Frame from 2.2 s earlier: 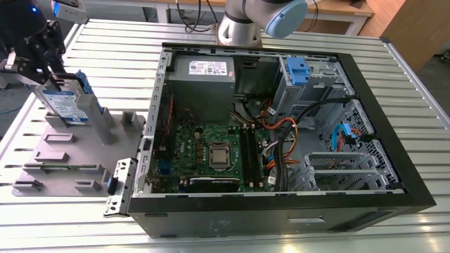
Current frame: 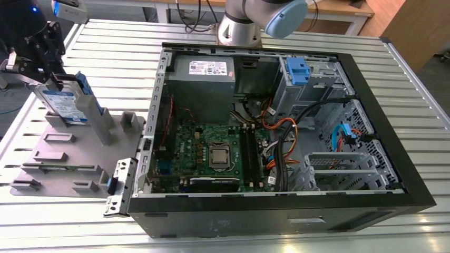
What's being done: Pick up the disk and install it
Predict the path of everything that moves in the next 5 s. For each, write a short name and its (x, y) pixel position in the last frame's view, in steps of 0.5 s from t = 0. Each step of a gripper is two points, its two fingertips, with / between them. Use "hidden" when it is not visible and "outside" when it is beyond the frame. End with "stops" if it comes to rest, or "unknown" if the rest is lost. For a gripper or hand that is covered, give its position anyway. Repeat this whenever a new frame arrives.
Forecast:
hard disk in blue caddy: (68, 100) (67, 98) (66, 96) (65, 94) (64, 92) stops
black two-finger gripper: (57, 90)/(60, 82) (56, 88)/(59, 80) (54, 85)/(58, 78) (53, 83)/(56, 75) (52, 81)/(55, 73) stops

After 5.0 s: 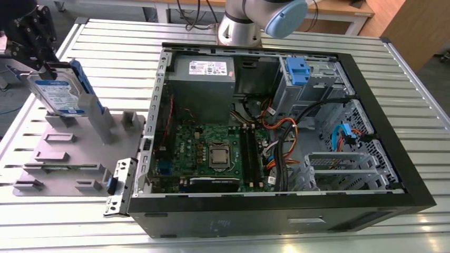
hard disk in blue caddy: (62, 90) (61, 89) (60, 89) (59, 87) (58, 85) (54, 79) (49, 70) (43, 61) (40, 55) (37, 51) (35, 48)
black two-finger gripper: (49, 79)/(53, 71) (49, 78)/(52, 71) (49, 78)/(52, 70) (47, 76)/(51, 69) (45, 74)/(49, 66) (40, 67)/(44, 60) (33, 58)/(37, 50) (26, 47)/(30, 39) (20, 40)/(25, 33) (17, 36)/(21, 28) (14, 31)/(18, 24)

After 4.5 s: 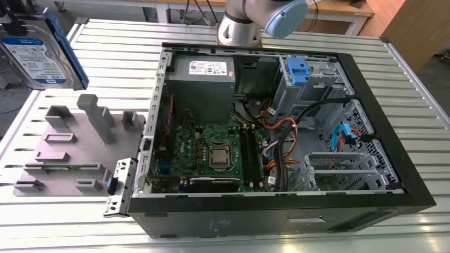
hard disk in blue caddy: (37, 51) (35, 48) (33, 44) (30, 39) (26, 33) (24, 29) stops
black two-finger gripper: (17, 36)/(21, 28) (14, 31)/(18, 24) (10, 26)/(15, 19) (6, 20)/(11, 13) (3, 14)/(8, 7) outside outside outside outside outside outside

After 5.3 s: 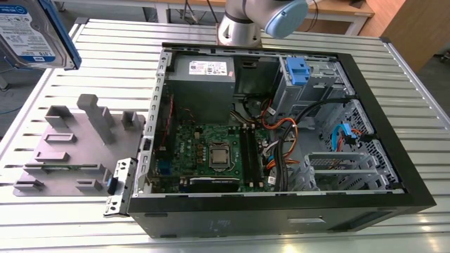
hard disk in blue caddy: (25, 25) (22, 21) (19, 17) (19, 16) (21, 16) (25, 16) (33, 17) (43, 17) (53, 18) (64, 19) (73, 19)

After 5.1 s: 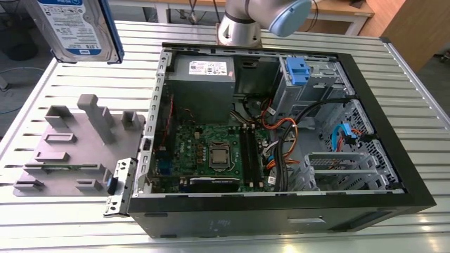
hard disk in blue caddy: (75, 19) (76, 19) (77, 19) (77, 19) (78, 19) (81, 19) (82, 19) (82, 19) (83, 19) (85, 19) (87, 19)

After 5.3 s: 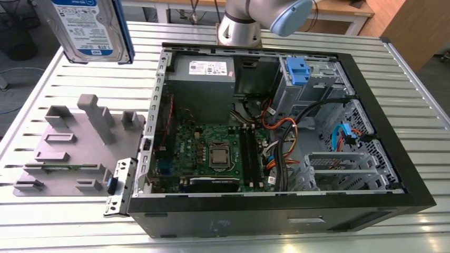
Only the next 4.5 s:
hard disk in blue caddy: (88, 20) (90, 20) (91, 20) (93, 20) (95, 20) (99, 20) (103, 20) (107, 20) (111, 20) (116, 20)

